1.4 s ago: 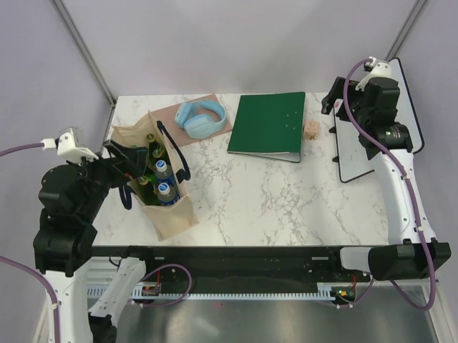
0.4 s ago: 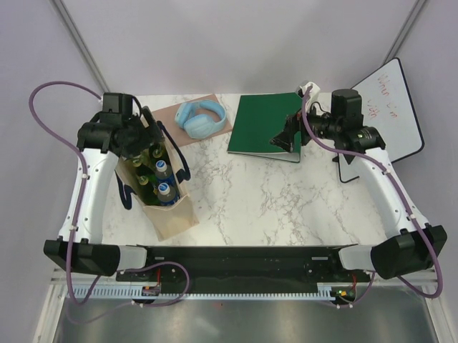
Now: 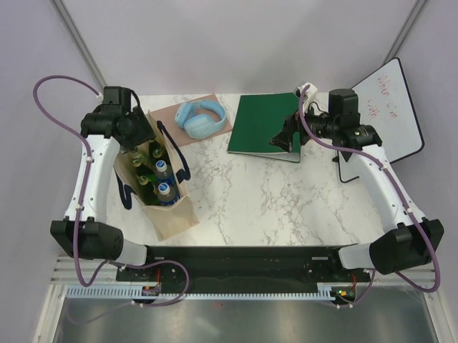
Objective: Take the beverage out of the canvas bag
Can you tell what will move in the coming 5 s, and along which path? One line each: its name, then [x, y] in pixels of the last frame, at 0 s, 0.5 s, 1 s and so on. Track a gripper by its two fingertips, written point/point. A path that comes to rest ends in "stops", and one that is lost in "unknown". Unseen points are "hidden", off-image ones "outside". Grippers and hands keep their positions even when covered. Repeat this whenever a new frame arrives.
green glass bottle with yellow label: [155, 150] [155, 150] [155, 150] [155, 150] [155, 150] [149, 138] [141, 124] [170, 125] [203, 130] [215, 139] [217, 137]
robot's left gripper: [135, 148]/[152, 139] [143, 142]/[158, 136] [145, 140]/[157, 135] [146, 141]/[157, 137] [149, 142]/[156, 140] [137, 122]/[145, 120] [119, 102]/[129, 99] [135, 98]/[144, 96] [191, 104]/[199, 104] [213, 121]/[220, 122] [215, 116]/[222, 118]

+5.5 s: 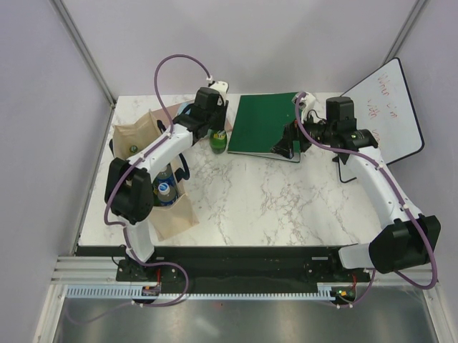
water bottle with blue label: [168, 199] [168, 199] [168, 199] [168, 199] [168, 199] [168, 199] [168, 199] [168, 199] [169, 198] [166, 183] [170, 136]
robot's left gripper: [217, 119]/[224, 121] [209, 117]/[226, 120] [178, 96]/[205, 96] [147, 150]/[172, 144] [115, 167]/[138, 158] [106, 179]/[129, 167] [105, 183]/[128, 171] [108, 185]/[130, 173] [110, 186]/[133, 174] [112, 187]/[133, 175] [118, 181]/[139, 171]
robot's right gripper: [272, 149]/[285, 138] [272, 149]/[285, 138] [268, 154]/[281, 139] [240, 158]/[246, 135] [176, 204]/[171, 182] [161, 199]/[160, 179] [164, 198]/[163, 180] [164, 195]/[163, 186] [164, 194]/[163, 185] [162, 171]/[163, 163] [172, 116]/[175, 106]

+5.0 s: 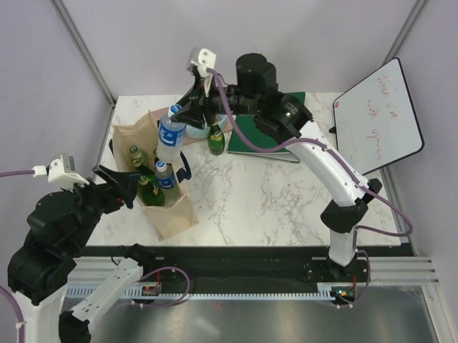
water bottle with blue label: [170, 135] [239, 132] [300, 151] [317, 145] [317, 139] stops
robot's left gripper: [118, 181]/[139, 171] [134, 174]/[157, 165] [138, 172]/[162, 165] [140, 174]/[163, 166] [142, 175]/[165, 167] [148, 167]/[172, 160] [152, 166]/[174, 160] [149, 167]/[168, 162] [154, 168]/[169, 164] [156, 172]/[169, 169] [157, 167]/[166, 166]
robot's right gripper: [172, 116]/[175, 106] [236, 109]/[241, 101] [305, 138]/[312, 134] [328, 123]/[336, 121] [320, 121]/[327, 119] [317, 117]/[335, 112] [310, 121]/[330, 111] [305, 134]/[324, 125] [304, 139]/[321, 130] stops

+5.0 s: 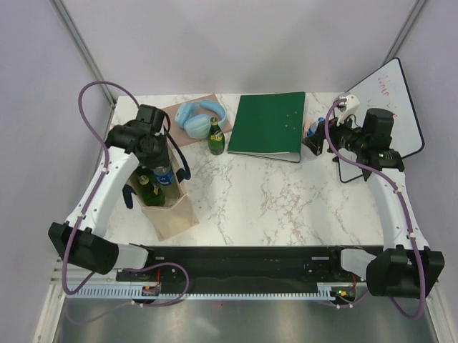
water bottle with blue label: [166, 178] [163, 166] [171, 147] [208, 157] [222, 159] [207, 156] [197, 147] [192, 141] stops
robot's left gripper: [157, 166]/[165, 165] [146, 158]/[155, 160] [143, 134]/[152, 139] [195, 135]/[202, 138] [219, 141]/[226, 144] [203, 141]/[210, 144] [188, 129]/[195, 131] [186, 124]/[195, 126] [170, 95]/[195, 99] [140, 126]/[167, 124] [145, 159]/[170, 151]
robot's right gripper: [303, 140]/[321, 131] [286, 149]/[301, 136] [277, 154]/[289, 138] [272, 167]/[280, 146] [274, 176]/[283, 156] stops

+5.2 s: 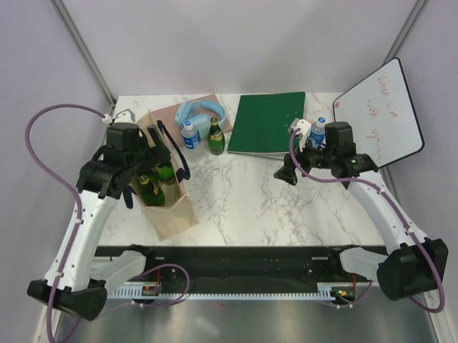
green glass bottle with red label: [164, 168] [164, 168] [164, 168] [164, 168] [162, 165] [159, 161] [156, 151] [169, 147] [205, 155] [226, 160] [230, 159]
robot's left gripper: [143, 162]/[168, 152] [146, 158]/[159, 152] [152, 157]/[162, 154] [153, 157]/[162, 155] [154, 156]/[162, 154] [148, 150]/[157, 150] [142, 133]/[151, 134] [149, 115]/[158, 117] [203, 128]/[210, 131] [227, 144]/[233, 148] [230, 141]/[236, 144]
robot's right gripper: [275, 175]/[286, 157] [275, 175]/[287, 158] [275, 175]/[287, 158] [276, 175]/[288, 158] [276, 175]/[288, 158] [275, 176]/[286, 158] [261, 164]/[269, 145] [234, 149]/[238, 126] [246, 148]/[255, 127] [272, 152]/[286, 136] [274, 156]/[288, 142]

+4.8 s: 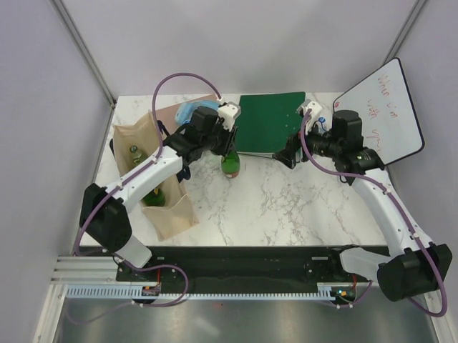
robot's left gripper: [229, 143]/[235, 146] [231, 139]/[237, 143] [226, 126]/[241, 135] [181, 113]/[209, 123] [137, 153]/[165, 150] [123, 174]/[149, 162] [101, 192]/[125, 175] [104, 198]/[127, 180] [104, 200]/[127, 182] stops
robot's right gripper: [274, 155]/[288, 140] [274, 157]/[289, 143] [274, 157]/[288, 143] [257, 161]/[266, 144] [195, 167]/[197, 147] [155, 180]/[159, 165] [149, 184]/[151, 168] [146, 185]/[147, 169] [139, 188]/[141, 173] [142, 186]/[143, 178] [141, 179]/[143, 172]

